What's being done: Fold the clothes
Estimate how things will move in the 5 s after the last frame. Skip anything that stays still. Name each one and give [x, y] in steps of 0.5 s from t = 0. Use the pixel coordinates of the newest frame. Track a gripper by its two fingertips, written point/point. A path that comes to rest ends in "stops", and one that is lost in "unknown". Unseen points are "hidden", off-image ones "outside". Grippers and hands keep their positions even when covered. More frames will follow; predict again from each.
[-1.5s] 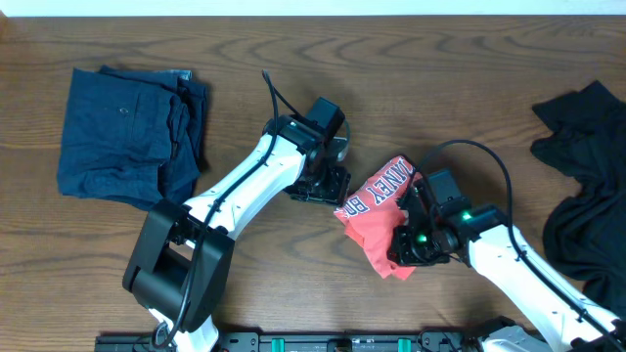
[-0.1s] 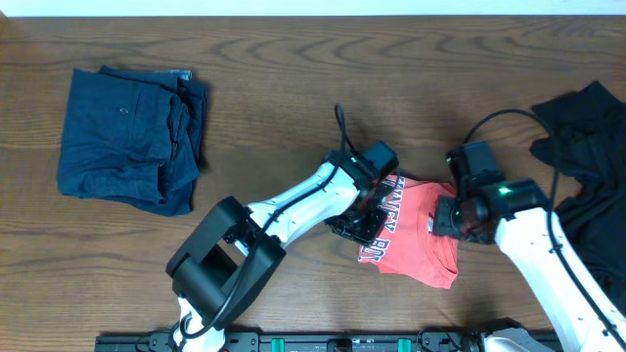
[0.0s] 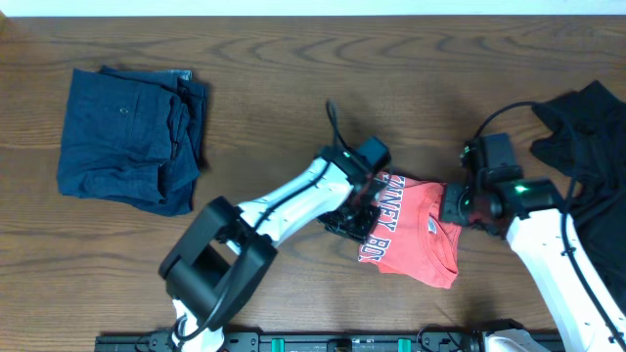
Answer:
red T-shirt with lettering: [411, 230] [411, 230] [411, 230] [411, 230] [404, 228] [374, 210] [372, 208] [371, 207] [371, 209] [360, 218] [252, 142]
robot's left gripper: [361, 240]/[375, 246] [366, 218]/[386, 227] [376, 226]/[394, 235] [401, 222]/[402, 222] [402, 244]/[403, 245] [344, 185]/[349, 186] [310, 187]/[343, 194] [315, 217]/[353, 210] [347, 223]/[375, 212] [349, 238]/[351, 238] [251, 126]/[255, 126]
robot's right gripper: [442, 207]/[465, 212] [441, 205]/[442, 205] [442, 207]/[446, 208] [431, 206]/[431, 206] [420, 223]/[420, 223] [412, 201]/[422, 202] [401, 197]/[405, 197] [392, 207]/[392, 207] [392, 206]/[392, 206] [396, 219]/[396, 219] [409, 199]/[411, 199]

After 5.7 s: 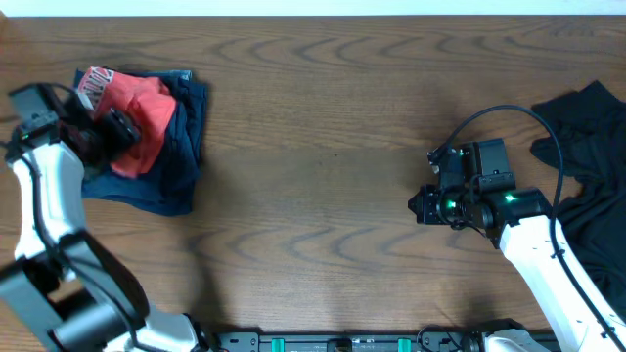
robot's left gripper: [106, 153]/[135, 129] [71, 165]/[108, 131] [131, 171]/[198, 183] [124, 227]/[196, 235] [124, 227]/[196, 235] [124, 227]/[196, 235] [123, 227]/[195, 235] [123, 227]/[195, 235] [124, 227]/[196, 235] [138, 219]/[209, 239] [152, 198]/[220, 220]
robot's right gripper: [410, 204]/[412, 204] [412, 208]/[412, 208] [438, 200]/[450, 198] [447, 228]/[500, 214] [448, 230]/[501, 218] [472, 212]/[532, 208] [449, 199]/[502, 194] stops

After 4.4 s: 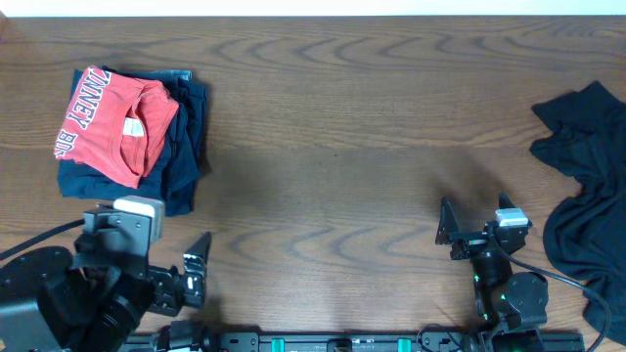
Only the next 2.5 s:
robot's left gripper: [139, 225]/[209, 242] [145, 194]/[216, 217] [165, 196]/[228, 213] [187, 194]/[241, 209] stops

